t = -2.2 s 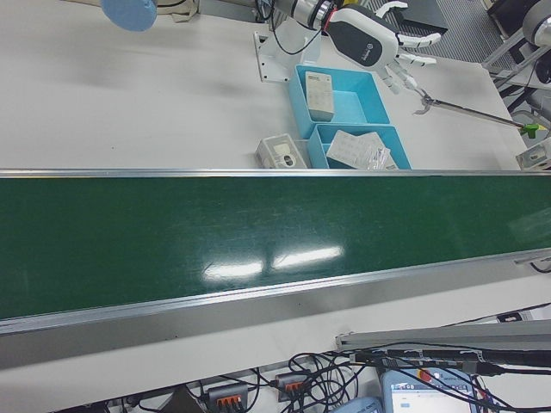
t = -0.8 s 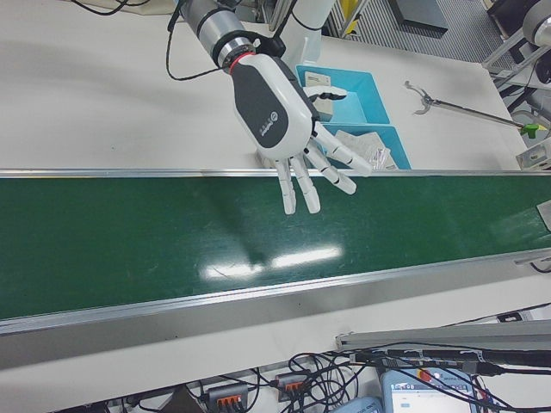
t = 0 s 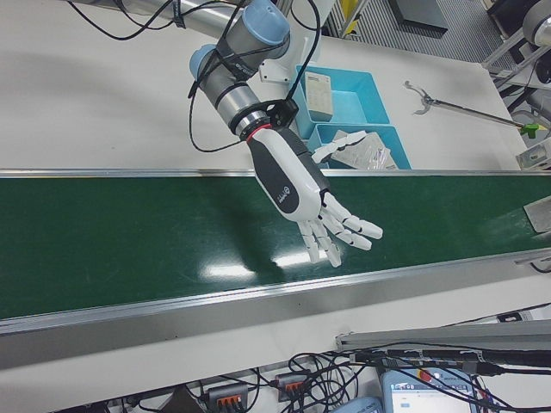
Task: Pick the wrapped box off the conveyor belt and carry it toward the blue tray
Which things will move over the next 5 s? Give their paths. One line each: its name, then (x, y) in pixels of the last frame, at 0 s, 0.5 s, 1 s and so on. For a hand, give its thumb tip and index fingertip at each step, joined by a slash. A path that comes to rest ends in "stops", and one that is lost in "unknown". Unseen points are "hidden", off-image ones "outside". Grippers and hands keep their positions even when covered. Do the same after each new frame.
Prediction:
plastic-wrapped white box: (549, 210) (549, 210) (545, 210) (537, 210) (530, 210) (522, 210) (515, 210) (506, 211) (497, 211) (487, 211) (477, 212)
white five-fingered robot hand: (365, 133)/(381, 234) (368, 133)/(391, 229) (370, 134)/(398, 226) (370, 135)/(397, 225) (370, 137)/(397, 225) (369, 138)/(396, 226) (369, 139)/(395, 228) (364, 146)/(391, 227) (362, 149)/(388, 226) stops

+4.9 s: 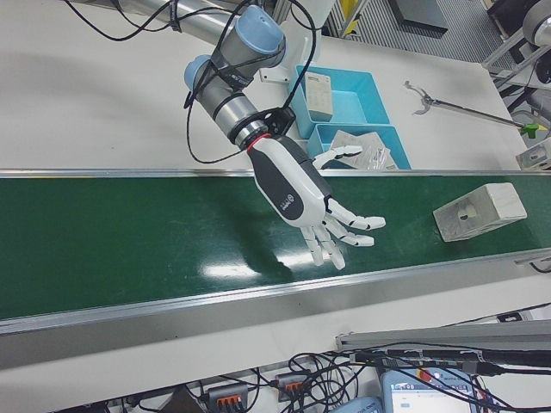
plastic-wrapped white box: (480, 212) (468, 212) (457, 213) (445, 213) (433, 214) (421, 214) (409, 214) (397, 213) (386, 210) (382, 201) (412, 153)
wrapped box with printed label: (357, 151) (357, 151) (357, 151) (357, 151) (357, 151) (356, 151) (351, 151) (346, 151) (342, 150) (347, 147) (454, 107)
reacher tool with green handle: (474, 112) (474, 112) (474, 112) (474, 112) (474, 112) (472, 114) (466, 122) (460, 130) (452, 138) (443, 143) (498, 111)
white five-fingered robot hand: (362, 150)/(385, 222) (362, 151)/(384, 225) (362, 153)/(384, 228) (368, 158)/(391, 228) (375, 163)/(398, 229) (380, 168)/(402, 230) (379, 171)/(401, 233) (378, 174)/(400, 236) (375, 175)/(398, 234) (367, 171)/(399, 219) (401, 125)/(428, 176)
human hand: outside outside outside outside outside (543, 121)/(531, 114) (534, 122)/(521, 114) (525, 122)/(512, 115) (518, 124)/(506, 117) (520, 128)/(508, 121) (534, 119)/(526, 110)

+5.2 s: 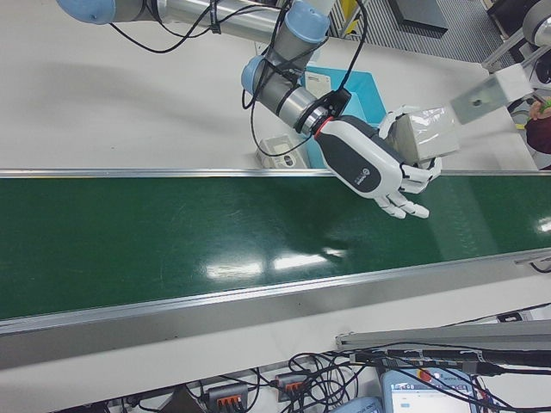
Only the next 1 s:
plastic-wrapped white box: (422, 137) (423, 118) (423, 99)
wrapped box with printed label: (491, 94) (481, 102) (471, 109)
white five-fingered robot hand: (413, 109)/(438, 161) (415, 93)/(438, 140) (418, 77)/(438, 120)

